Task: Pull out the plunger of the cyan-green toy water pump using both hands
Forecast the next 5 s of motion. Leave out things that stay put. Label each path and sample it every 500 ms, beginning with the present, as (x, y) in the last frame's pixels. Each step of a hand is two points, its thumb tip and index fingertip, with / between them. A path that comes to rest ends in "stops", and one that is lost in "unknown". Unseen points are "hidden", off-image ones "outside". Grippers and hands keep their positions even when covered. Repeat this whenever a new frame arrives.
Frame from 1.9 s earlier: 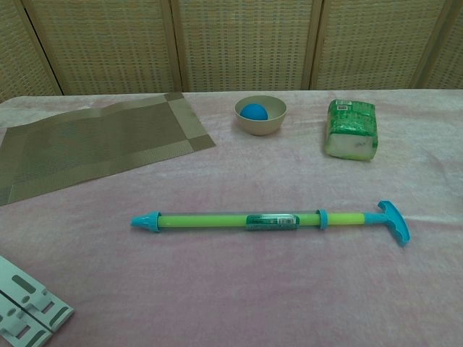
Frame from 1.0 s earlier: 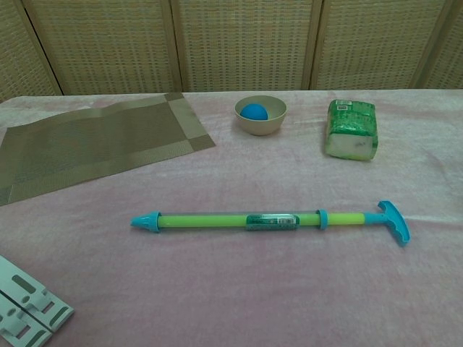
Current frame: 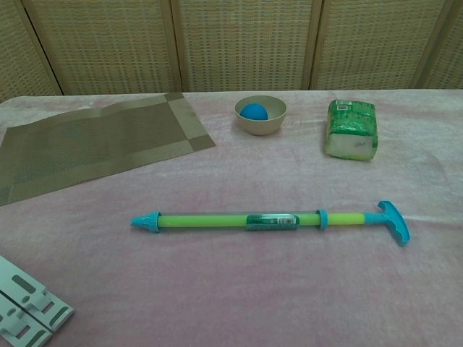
cyan-green toy water pump: (271, 221) (271, 221) (271, 221) (271, 221) (271, 221) (272, 237) (267, 206) (271, 171) (263, 156) (268, 153) (269, 140)
right robot hand: outside (432, 223)/(422, 189) (391, 224)/(381, 201) (376, 226)/(366, 206) (377, 230)/(371, 211) (379, 226)/(378, 212) (375, 191)/(374, 178) (379, 160)/(378, 147) (369, 146)/(370, 132) (372, 145)/(372, 132) (375, 133)/(375, 119)

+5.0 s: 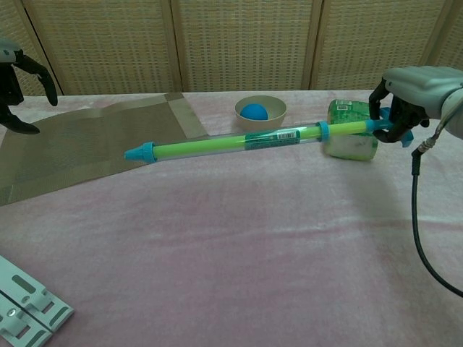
cyan-green toy water pump: (269, 140) (265, 131) (263, 118) (264, 116) (263, 113) (262, 112) (264, 111) (270, 117) (274, 127) (277, 134) (279, 135)
left robot hand: (38, 132)/(54, 104) (64, 135)/(80, 107) (95, 133)/(108, 104) (113, 127)/(124, 100) (129, 124)/(138, 98) (140, 120)/(146, 97) (145, 116)/(149, 97) (133, 125)/(137, 106) (109, 143)/(113, 123) (85, 160)/(89, 139) (73, 165)/(77, 145)
right robot hand: (375, 133)/(375, 119) (373, 130)/(374, 116) (372, 126)/(374, 111) (373, 124)/(376, 109) (374, 124)/(377, 108) (375, 125)/(378, 109) (379, 125)/(382, 109) (397, 128)/(399, 112) (427, 134)/(428, 119) (449, 134)/(451, 119) outside

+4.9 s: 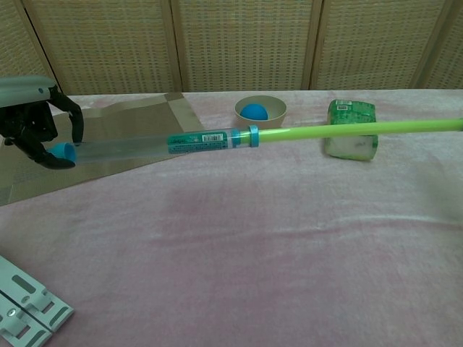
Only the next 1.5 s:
cyan-green toy water pump: (279, 134) (283, 135) (292, 193) (293, 194)
left robot hand: (73, 165)/(77, 145) (72, 166)/(76, 145) (46, 196)/(93, 124) (25, 179)/(70, 96)

